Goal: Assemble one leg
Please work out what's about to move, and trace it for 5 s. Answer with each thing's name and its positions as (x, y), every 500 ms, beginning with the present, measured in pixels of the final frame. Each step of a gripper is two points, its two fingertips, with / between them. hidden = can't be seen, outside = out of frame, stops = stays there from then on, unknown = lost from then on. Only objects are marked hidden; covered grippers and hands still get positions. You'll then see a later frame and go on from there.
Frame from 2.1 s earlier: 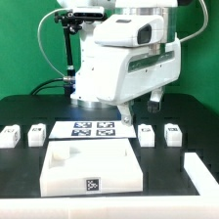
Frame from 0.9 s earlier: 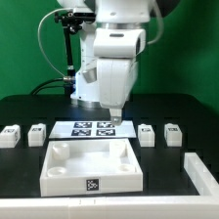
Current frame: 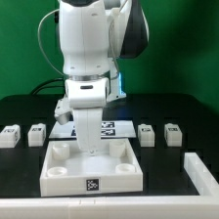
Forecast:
white square tabletop: (91, 166) (87, 166) (103, 170) (147, 178) stops
robot gripper: (92, 156)/(92, 140) (91, 153)/(91, 148) (106, 156)/(106, 151) (145, 164)/(144, 159) (145, 165)/(144, 160) (146, 172)/(142, 154) (146, 166)/(142, 146) (150, 138)/(154, 124) (157, 132)/(179, 121) (161, 126)/(199, 119) (160, 125)/(198, 120)

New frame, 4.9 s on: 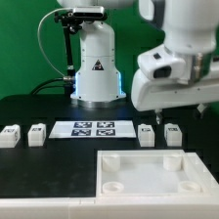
white table leg with tags: (173, 135) (173, 135) (173, 135) (175, 135) (176, 134) (166, 107) (172, 104) (173, 83) (181, 101) (189, 119) (196, 138)
robot gripper: (160, 124)/(198, 119) (161, 127)/(197, 123) (159, 134)/(195, 131) (165, 137)/(188, 135) (169, 138)/(185, 136) (159, 109)/(177, 107) (164, 105)/(184, 102) (163, 78)/(187, 71) (169, 95)/(194, 87) (176, 111)/(201, 103) (182, 127)/(208, 119)

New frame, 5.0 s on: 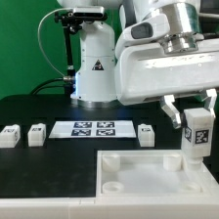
white table leg with tags: (196, 138) (193, 147) (191, 159) (192, 164) (189, 165) (188, 165) (188, 165) (188, 165) (192, 164) (191, 161) (190, 162)
robot gripper: (182, 127)/(208, 119) (179, 136)/(205, 128) (177, 147)/(203, 139) (176, 152)/(204, 144) (169, 154)/(210, 144) (166, 154)/(213, 144) (162, 154)/(214, 142) (168, 156)/(217, 144) (180, 152)/(207, 147) (180, 146)/(206, 153) (180, 145)/(209, 157)

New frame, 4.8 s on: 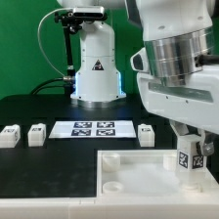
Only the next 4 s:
white table leg with tags: (190, 162) (190, 162) (194, 162) (198, 161) (196, 161) (192, 166) (189, 165) (188, 165) (190, 165)
robot gripper: (183, 145)/(204, 156) (174, 144)/(217, 158) (180, 148)/(217, 154) (186, 151)/(217, 150) (184, 152)/(214, 152) (179, 151)/(200, 158) (172, 153)/(211, 157) (165, 157)/(217, 152) (172, 156)/(211, 152)

